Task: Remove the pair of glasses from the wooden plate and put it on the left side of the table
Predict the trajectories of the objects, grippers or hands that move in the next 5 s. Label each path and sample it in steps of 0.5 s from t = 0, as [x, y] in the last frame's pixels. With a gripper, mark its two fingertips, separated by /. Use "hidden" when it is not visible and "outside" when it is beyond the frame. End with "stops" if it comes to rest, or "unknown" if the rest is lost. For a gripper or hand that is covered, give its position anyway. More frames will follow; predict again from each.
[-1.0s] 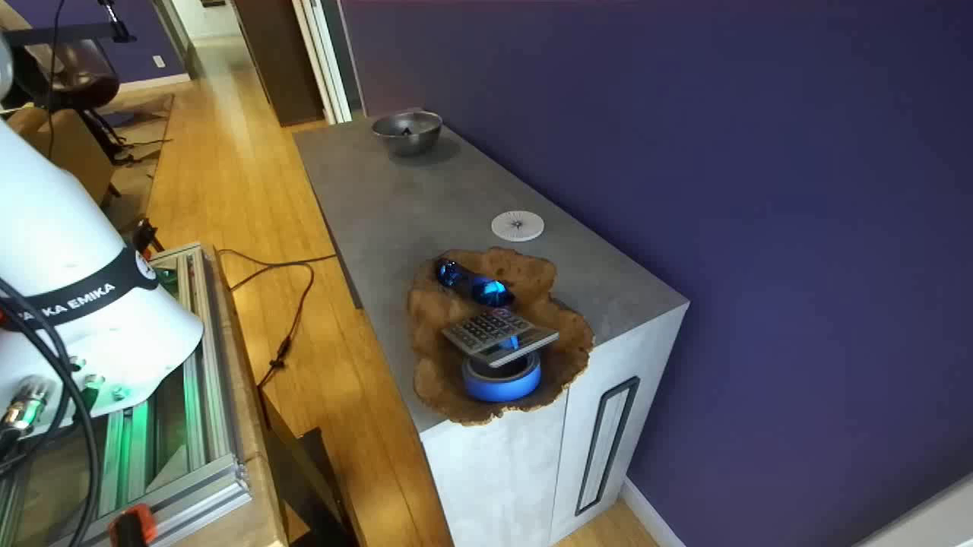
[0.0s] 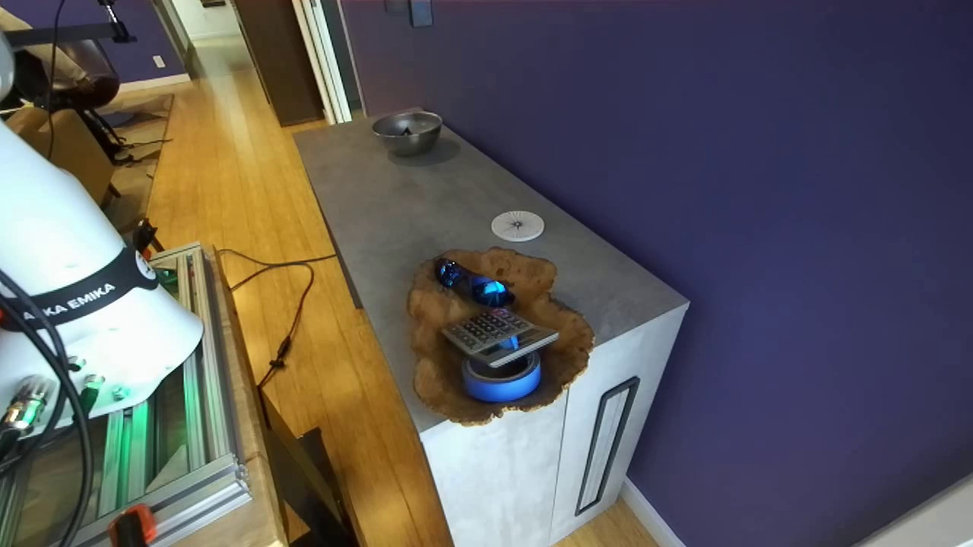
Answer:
blue mirrored sunglasses: [473, 283] [473, 283] [473, 283] [473, 283] [473, 283] [473, 283] [479, 286] [469, 252] [453, 204] [437, 157] [411, 131]
black two-finger gripper: [421, 24]/[398, 14] [420, 167]/[421, 150] [409, 213]/[426, 190] [432, 236]/[465, 211] [439, 273]/[482, 246] [445, 285]/[475, 266] [461, 288]/[476, 277] [456, 255]/[465, 246] [444, 210]/[450, 201] [431, 164]/[436, 155] [411, 136]/[415, 128]

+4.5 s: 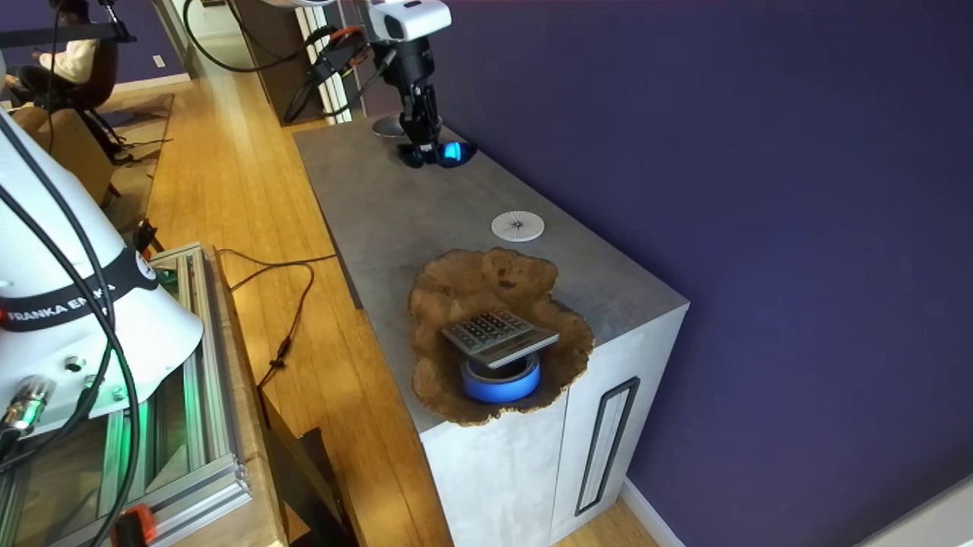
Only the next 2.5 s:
blue mirrored sunglasses: [436, 153] [409, 130] [388, 111] [403, 125] [419, 139] [429, 149]
black two-finger gripper: [430, 161]/[435, 152] [410, 134]/[414, 127] [394, 113]/[397, 107] [410, 127]/[414, 121] [426, 141]/[430, 136] [436, 150]/[441, 146]

